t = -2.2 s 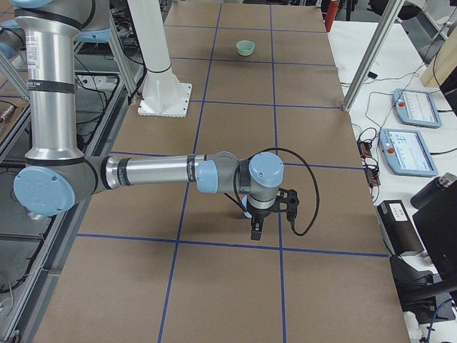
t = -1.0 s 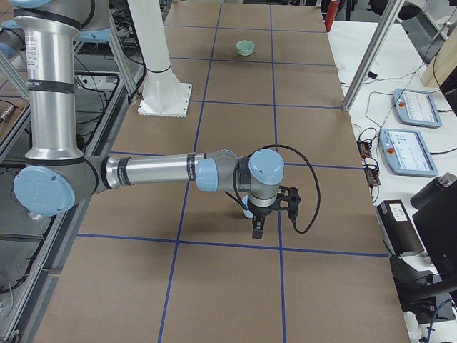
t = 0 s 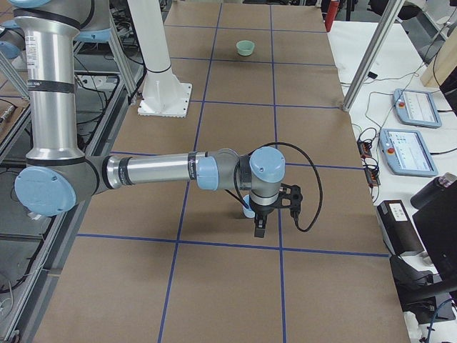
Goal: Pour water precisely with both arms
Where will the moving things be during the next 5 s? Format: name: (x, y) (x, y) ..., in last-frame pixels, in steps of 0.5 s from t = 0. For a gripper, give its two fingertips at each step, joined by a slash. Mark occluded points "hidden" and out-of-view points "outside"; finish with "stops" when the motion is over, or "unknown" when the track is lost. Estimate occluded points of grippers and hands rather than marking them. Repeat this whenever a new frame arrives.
light green bowl: (245, 48) (245, 48) (245, 48) (245, 48) (245, 48) (245, 48) (244, 48) (244, 47) (247, 47) (254, 63) (263, 86)
robot's left gripper: outside outside (260, 12)/(263, 16) (251, 32)/(254, 38) (246, 39)/(249, 45) (243, 42)/(245, 48) (242, 45)/(242, 47) (239, 43)/(239, 43) (246, 45)/(246, 46) (250, 65)/(251, 66) (257, 86)/(257, 86)

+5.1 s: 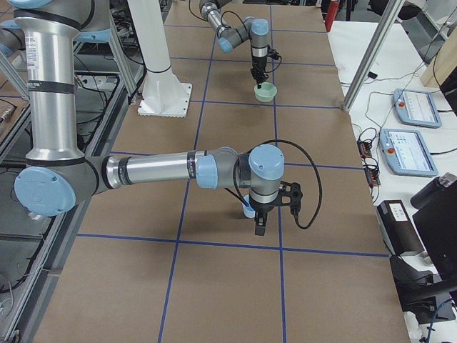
light green bowl: (265, 92) (265, 96) (266, 100) stops
robot's left gripper: (258, 89)/(258, 89) (260, 95)/(261, 96) (259, 96)/(261, 98) (260, 88)/(266, 93) (256, 71)/(265, 77) (254, 68)/(263, 73) (254, 65)/(262, 70) (252, 65)/(260, 71) stops
robot's right gripper: (261, 205)/(260, 230) (261, 206)/(259, 231) (261, 206)/(259, 231) (261, 204)/(260, 229) (268, 189)/(268, 213) (261, 175)/(257, 197) (242, 181)/(238, 203) (238, 180)/(232, 199) (234, 183)/(228, 201) (235, 195)/(230, 213) (238, 196)/(234, 213)

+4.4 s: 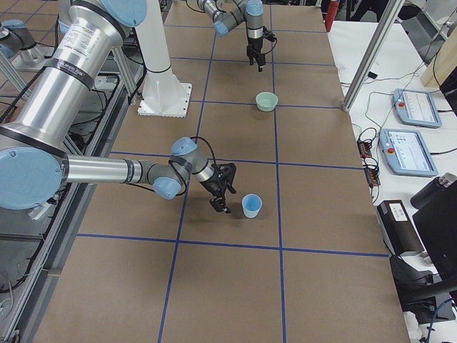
robot's right gripper: (235, 194)/(230, 212) (238, 196)/(234, 213) (241, 194)/(238, 211) (244, 193)/(241, 210) (244, 195)/(242, 212) (246, 196)/(243, 213) (247, 197)/(244, 214) (247, 200)/(245, 216) (251, 201)/(249, 217) (253, 201)/(250, 218) (255, 202)/(252, 218)

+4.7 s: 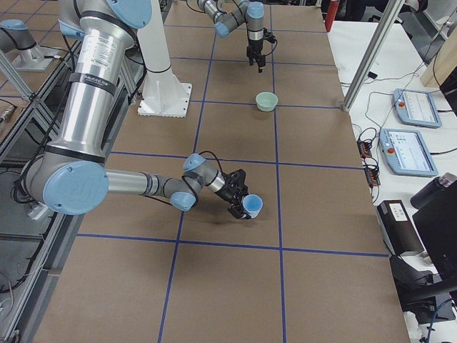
light blue cup: (252, 206) (257, 203) (261, 200) (266, 197) (279, 151) (286, 112) (278, 97) (270, 98) (263, 99) (260, 99) (265, 96)
robot's left gripper: (251, 67)/(259, 73) (251, 67)/(259, 73) (251, 67)/(259, 73) (252, 65)/(260, 71) (253, 52)/(259, 58) (259, 35)/(262, 43) (261, 28)/(263, 36) (260, 25)/(262, 34) (261, 21)/(261, 30) stops
robot's right gripper: (253, 202)/(251, 218) (256, 202)/(254, 218) (260, 202)/(258, 215) (268, 190)/(269, 203) (279, 149)/(283, 160) (285, 106)/(294, 114) (273, 97)/(283, 102) (262, 102)/(273, 105) (254, 101)/(265, 103) (258, 98)/(269, 99) (261, 99)/(272, 97)

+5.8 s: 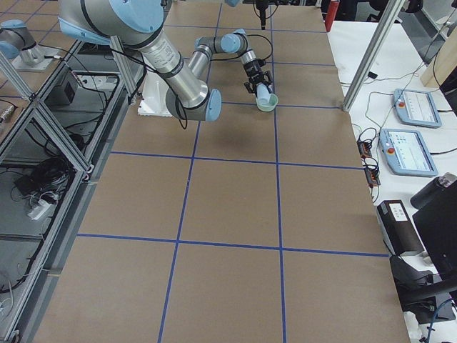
light blue cup: (263, 94) (263, 92) (264, 92) (266, 91) (271, 93) (270, 110) (263, 137) (250, 150) (237, 164) (231, 170) (230, 172)
robot's right gripper: (259, 100)/(270, 95) (259, 99)/(270, 93) (258, 96)/(268, 91) (262, 95)/(272, 94) (271, 89)/(278, 94) (267, 104)/(272, 113) (262, 136)/(265, 148) (245, 150)/(247, 161) (235, 162)/(237, 173) (233, 167)/(235, 178) (231, 170)/(233, 181)

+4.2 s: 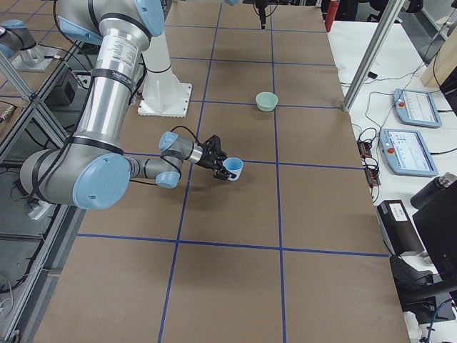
robot's left gripper: (261, 22)/(262, 30) (260, 22)/(262, 30) (260, 22)/(262, 30) (260, 22)/(262, 30) (260, 22)/(262, 30) (260, 22)/(262, 30) (261, 23)/(262, 31) (266, 28)/(268, 35) (268, 52)/(272, 58) (263, 76)/(268, 84) (260, 89)/(265, 97)
robot's right gripper: (234, 165)/(236, 176) (232, 168)/(234, 179) (230, 170)/(232, 181) (229, 167)/(231, 182) (229, 165)/(232, 180) (229, 155)/(233, 170) (234, 152)/(240, 167) (253, 151)/(259, 167) (278, 155)/(287, 171) (292, 173)/(302, 192) (291, 182)/(301, 202)

